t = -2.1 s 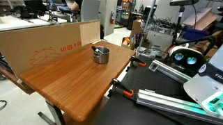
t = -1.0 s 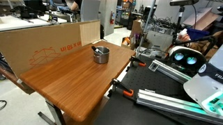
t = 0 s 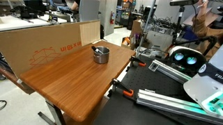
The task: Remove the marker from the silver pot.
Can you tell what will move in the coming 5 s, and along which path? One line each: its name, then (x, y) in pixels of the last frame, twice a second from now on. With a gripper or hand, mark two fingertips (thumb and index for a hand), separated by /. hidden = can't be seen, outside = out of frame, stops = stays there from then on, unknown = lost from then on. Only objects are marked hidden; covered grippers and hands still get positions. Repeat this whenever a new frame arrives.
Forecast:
white VR controller: (201, 2) (199, 7) (197, 10) (198, 18) (197, 22) (193, 24) (184, 24) (185, 27) (184, 30) (181, 33) (180, 35)
operator's hand: (203, 1)/(200, 3) (199, 3)/(201, 5) (195, 9)/(199, 11) (196, 15)/(199, 18) (195, 18)/(199, 21) (191, 21)/(193, 24) (185, 25)/(180, 27) (185, 28)/(180, 30) (185, 31)/(180, 33) (183, 35)/(179, 37) (182, 37)/(178, 39)
gripper: outside outside outside outside/(128, 5) (113, 9)/(118, 18) (113, 16)/(118, 24) (113, 16)/(118, 24) (108, 21)/(113, 28) (102, 32)/(106, 40) (105, 33)/(108, 39) (106, 40)/(108, 45)

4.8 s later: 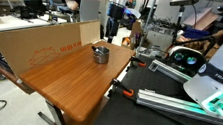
black and white Expo marker: (99, 52) (99, 52) (99, 52) (99, 52) (99, 53) (99, 53) (99, 53) (99, 51) (98, 48) (91, 38) (82, 33)
white VR controller: (179, 35) (180, 35) (179, 36) (179, 37) (179, 37) (180, 36) (180, 35) (180, 33) (182, 29) (183, 24) (184, 25)
operator's hand: (182, 37)/(178, 39) (182, 37)/(179, 39) (182, 37)/(178, 40) (181, 38)/(178, 40) (181, 38)/(178, 40) (182, 37)/(178, 40) (182, 37)/(178, 40) (182, 34)/(178, 37) (183, 30)/(178, 32) (184, 25)/(179, 28) (185, 26)/(180, 29)
gripper: (106, 37)/(109, 43) (103, 42)/(106, 47) (97, 43)/(99, 48) (96, 45)/(97, 49) (95, 47)/(96, 50) (93, 45)/(94, 50) (91, 47)/(92, 50) (91, 49)/(91, 50) (90, 46)/(90, 47) (83, 32)/(83, 33) (71, 24)/(71, 25)

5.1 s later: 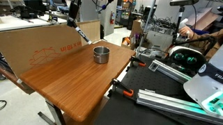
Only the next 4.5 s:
black and white Expo marker: (81, 33) (80, 47) (81, 55) (84, 60) (86, 66) (87, 66) (88, 64) (88, 64) (87, 65) (87, 66)
white VR controller: (184, 26) (183, 31) (184, 35) (185, 38) (186, 40) (187, 37) (189, 31) (190, 27) hidden hidden
operator's hand: (185, 27)/(180, 30) (186, 33)/(181, 36) (187, 37)/(182, 40) (189, 39)/(184, 42) (190, 42)/(185, 44) (190, 39)/(186, 41) (191, 33)/(186, 36) (191, 30)/(186, 32) outside outside
gripper: (70, 25)/(70, 26) (69, 40)/(68, 41) (71, 54)/(70, 55) (74, 63)/(74, 64) (75, 67)/(74, 69) (74, 63)/(73, 68) (71, 59)/(69, 65) (63, 49)/(61, 55) (57, 34)/(56, 40) (58, 34)/(57, 41)

